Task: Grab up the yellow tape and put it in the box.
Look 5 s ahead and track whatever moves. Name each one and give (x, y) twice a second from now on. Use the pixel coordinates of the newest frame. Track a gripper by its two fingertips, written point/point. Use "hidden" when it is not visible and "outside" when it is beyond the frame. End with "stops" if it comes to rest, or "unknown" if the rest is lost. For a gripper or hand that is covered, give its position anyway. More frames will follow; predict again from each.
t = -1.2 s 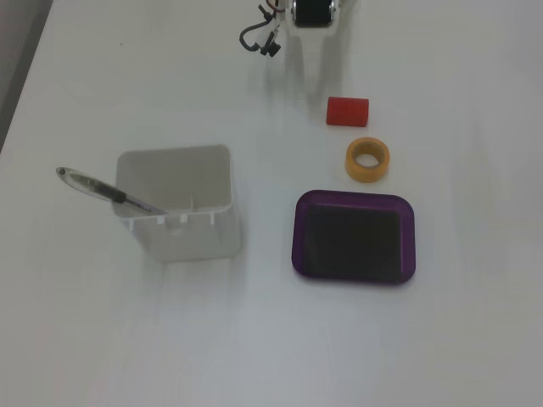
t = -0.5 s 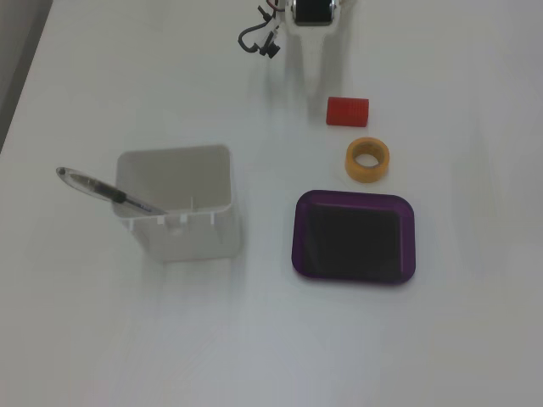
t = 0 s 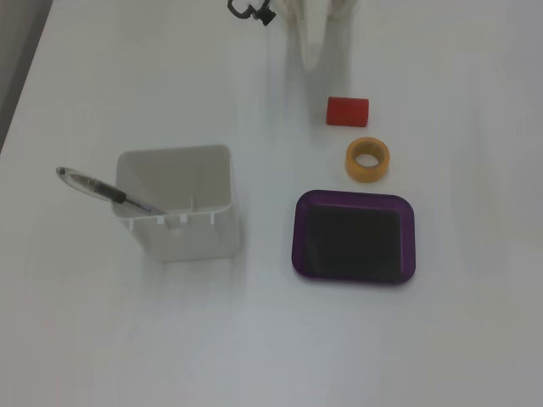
yellow tape roll: (367, 159) (367, 159) (367, 159) (367, 156) (367, 137) (361, 153) (348, 213) (341, 232) stops
gripper: (309, 72)/(310, 72) (353, 93)/(360, 99) (361, 133)/(368, 140) (358, 149)/(365, 156) (369, 139)/(370, 139) (345, 144)/(345, 144) (348, 201)/(348, 201) (342, 207)/(344, 211) (344, 142)/(348, 148) outside (330, 48)/(333, 47)

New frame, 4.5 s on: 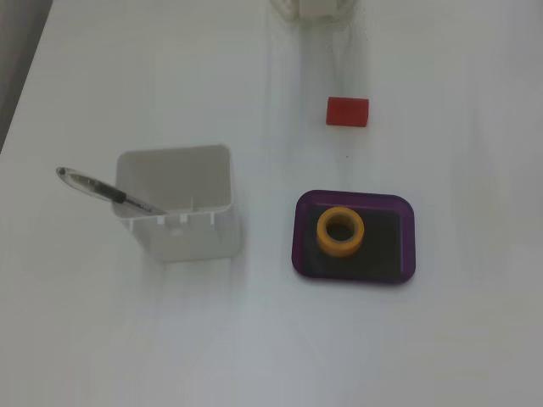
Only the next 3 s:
gripper: outside (330, 48)/(333, 47) (328, 79)/(329, 81) stops

